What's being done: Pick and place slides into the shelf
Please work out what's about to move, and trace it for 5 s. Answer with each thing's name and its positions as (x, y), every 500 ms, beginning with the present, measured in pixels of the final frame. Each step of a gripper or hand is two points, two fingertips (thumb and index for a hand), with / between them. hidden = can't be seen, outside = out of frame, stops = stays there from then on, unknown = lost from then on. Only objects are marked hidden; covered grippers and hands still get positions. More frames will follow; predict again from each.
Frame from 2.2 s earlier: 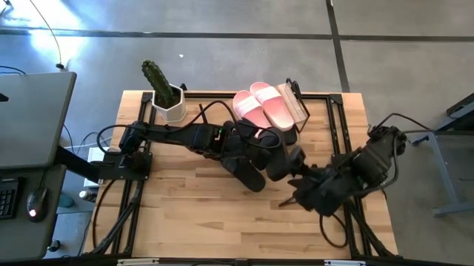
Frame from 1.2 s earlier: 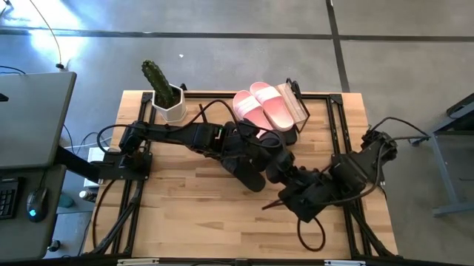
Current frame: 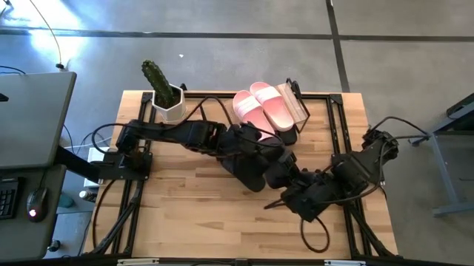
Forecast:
black slide sandal: (273, 163) (297, 185) (301, 194) (290, 186) (281, 177) (272, 168) (266, 164) (263, 161) stops
robot's left gripper: (260, 149)/(266, 158) (253, 151)/(259, 161) (249, 161)/(254, 172) (248, 162)/(253, 171) (248, 159)/(253, 168) stops
robot's right gripper: (278, 178)/(277, 176) (303, 205)/(302, 202) (310, 207)/(309, 205) (292, 204)/(291, 202) (285, 199)/(284, 197) (278, 188)/(277, 186) (275, 184)/(274, 182) (270, 179)/(269, 175) (271, 179)/(268, 172) (276, 178)/(274, 170) (281, 183)/(279, 176)

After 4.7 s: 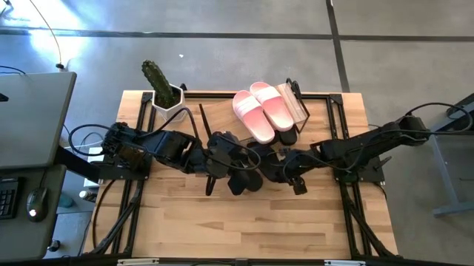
black slide sandal: (264, 160) (265, 159) (263, 156) (263, 157) (264, 163) (264, 163) (264, 163) (264, 163) (264, 163) (261, 157) (256, 149)
robot's left gripper: (247, 156)/(253, 165) (245, 156)/(251, 166) (244, 156)/(250, 166) (243, 156)/(249, 165) (241, 158)/(246, 167) (251, 209)/(253, 219) (254, 214)/(256, 219) (254, 217)/(255, 220) (251, 218)/(251, 219) (252, 214)/(252, 215) (253, 211)/(253, 212)
robot's right gripper: (279, 183)/(276, 175) (283, 181)/(280, 174) (277, 176)/(275, 167) (278, 178)/(276, 165) (287, 188)/(285, 175) (311, 189)/(311, 186) (303, 197)/(303, 197) (284, 203)/(284, 203) (283, 189)/(283, 189) (278, 181)/(278, 181) (272, 171)/(272, 171)

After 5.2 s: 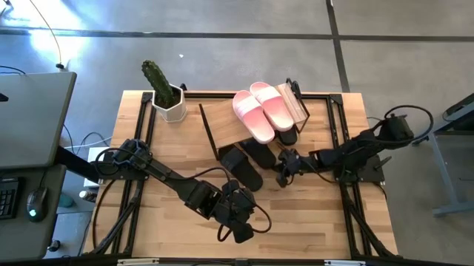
black slide sandal: (241, 168) (241, 168) (241, 168) (241, 168) (241, 168) (240, 167) (238, 163) (232, 155) (228, 148) (223, 143) (223, 143)
robot's left gripper: (253, 211)/(253, 212) (253, 210)/(253, 211) (254, 209)/(254, 210) (259, 204)/(262, 212) (258, 192)/(263, 200) (260, 197)/(263, 204) (257, 188)/(259, 193) (244, 181)/(246, 183) (240, 171)/(240, 171) (235, 163)/(236, 164) (234, 168)/(235, 168)
robot's right gripper: (272, 169)/(272, 169) (269, 163)/(269, 163) (268, 162)/(268, 162) (273, 168)/(273, 168) (288, 171)/(288, 171) (291, 173)/(291, 173) stops

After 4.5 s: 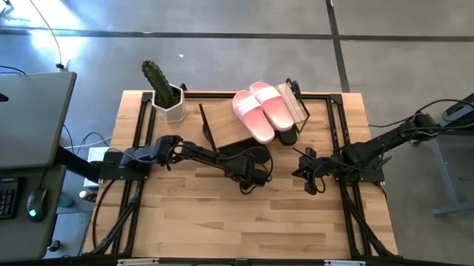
black slide sandal: (251, 142) (251, 142) (251, 142) (251, 142) (249, 141) (243, 139) (242, 135) stops
robot's left gripper: (235, 163)/(235, 164) (234, 168)/(235, 169) (240, 182)/(240, 182) (235, 201)/(235, 202) (232, 207)/(232, 208) (231, 208)/(231, 209) (230, 210)/(230, 211) (230, 210)/(231, 211) (230, 210)/(231, 211) (232, 208)/(232, 209) (235, 193)/(236, 193)
robot's right gripper: (292, 175)/(292, 175) (290, 174)/(290, 174) (281, 170)/(281, 170) (275, 161)/(275, 161) (268, 160)/(268, 160) (259, 161)/(259, 161) (260, 156)/(260, 156) (259, 154)/(259, 154) (259, 155)/(259, 155) (260, 165)/(260, 165) (266, 180)/(266, 180)

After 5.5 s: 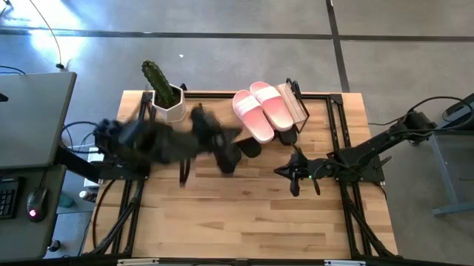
human hand: outside outside outside outside (206, 237)/(196, 227) (210, 223)/(200, 213) (210, 221)/(200, 211) (209, 218)/(200, 208) (215, 221)/(206, 211) (222, 226)/(214, 215) (227, 230)/(220, 219)
robot's left gripper: (243, 130)/(243, 130) (250, 55)/(250, 55) (252, 58)/(252, 58) (234, 59)/(235, 59) (233, 67)/(234, 67) (234, 74)/(234, 74) (231, 79)/(231, 79) (230, 86)/(231, 86) (235, 87)/(235, 87) (242, 92)/(242, 92) (246, 99)/(246, 99)
robot's right gripper: (274, 171)/(274, 171) (275, 163)/(275, 163) (285, 143)/(285, 143) (281, 151)/(282, 148) (282, 154)/(283, 150) (287, 151)/(289, 148) (287, 156)/(289, 153) (287, 155)/(290, 151) (287, 150)/(290, 147) stops

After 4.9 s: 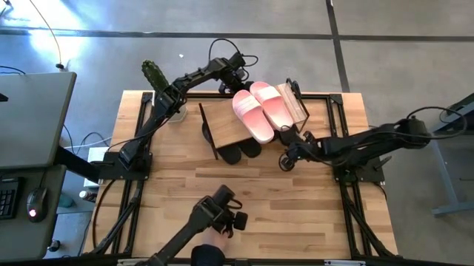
human hand: (227, 230)/(220, 219) (226, 231)/(219, 219) (225, 233)/(218, 220) (223, 229)/(216, 218) (221, 226)/(213, 215) (220, 227)/(212, 216) (219, 228)/(212, 216) (218, 229)/(211, 217) (218, 229)/(211, 217) (216, 230)/(209, 218) (214, 230)/(207, 219)
robot's right gripper: (285, 150)/(287, 146) (280, 150)/(283, 146) (280, 150)/(282, 147) (279, 151)/(282, 148) (279, 154)/(282, 150) (280, 155)/(281, 154) (284, 153)/(286, 148) (288, 149)/(291, 144) (285, 152)/(287, 148) stops

